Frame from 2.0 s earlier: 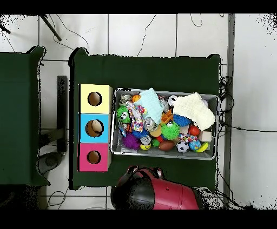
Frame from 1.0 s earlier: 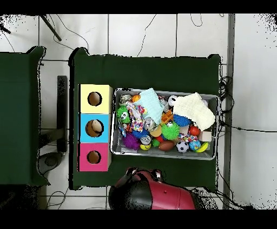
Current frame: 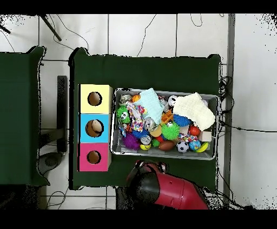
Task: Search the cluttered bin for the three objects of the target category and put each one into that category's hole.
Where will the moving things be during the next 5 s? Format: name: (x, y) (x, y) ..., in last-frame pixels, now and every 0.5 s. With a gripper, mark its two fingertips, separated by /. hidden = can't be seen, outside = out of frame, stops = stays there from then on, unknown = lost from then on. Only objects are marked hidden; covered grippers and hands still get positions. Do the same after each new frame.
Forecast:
robot gripper: (140, 165)/(163, 167) (143, 165)/(164, 168) (145, 168)/(164, 171) (145, 172)/(166, 175) (139, 176)/(160, 179) (136, 177)/(156, 179) (135, 177)/(155, 180) (135, 178)/(155, 180) (139, 178)/(158, 181) (142, 179)/(162, 183) (146, 182)/(165, 186)

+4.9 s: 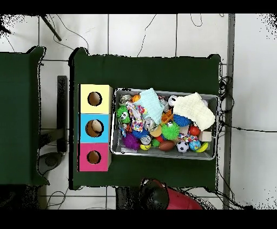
robot gripper: (145, 181)/(164, 185) (151, 185)/(170, 190) (158, 189)/(175, 194) (163, 192)/(180, 198) (162, 193)/(179, 199) (157, 195)/(174, 200) (154, 196)/(171, 202) (151, 198)/(168, 203) (149, 199)/(166, 204) (148, 198)/(165, 203) (148, 195)/(166, 200)

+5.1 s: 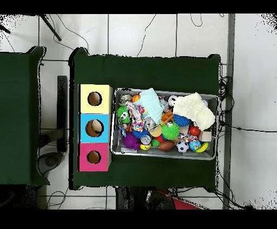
robot gripper: (148, 195)/(166, 200) (147, 194)/(164, 197) (144, 194)/(162, 196) (142, 194)/(159, 197) (138, 194)/(155, 197) (134, 194)/(151, 197) (129, 194)/(146, 196) (123, 193)/(140, 195) (116, 192)/(133, 194) (110, 191)/(128, 193) (106, 189)/(123, 192)

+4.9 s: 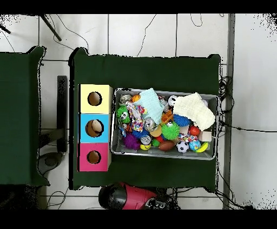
robot gripper: (106, 190)/(124, 192) (104, 188)/(121, 191) (100, 187)/(118, 189) (99, 185)/(116, 187) (100, 178)/(117, 181) (101, 174)/(117, 177) (102, 173)/(118, 176) (103, 172)/(119, 176) (105, 171)/(122, 174) (106, 171)/(123, 174) (104, 170)/(121, 174)

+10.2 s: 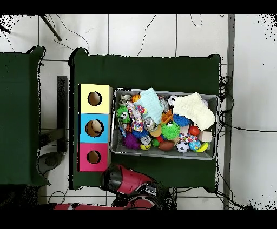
robot gripper: (108, 171)/(124, 174) (110, 172)/(127, 175) (112, 172)/(128, 175) (112, 173)/(128, 176) (111, 173)/(127, 176) (109, 174)/(126, 177) (106, 174)/(122, 177) (105, 175)/(122, 178) (105, 177)/(121, 180) (104, 182)/(121, 185) (105, 188)/(121, 191)

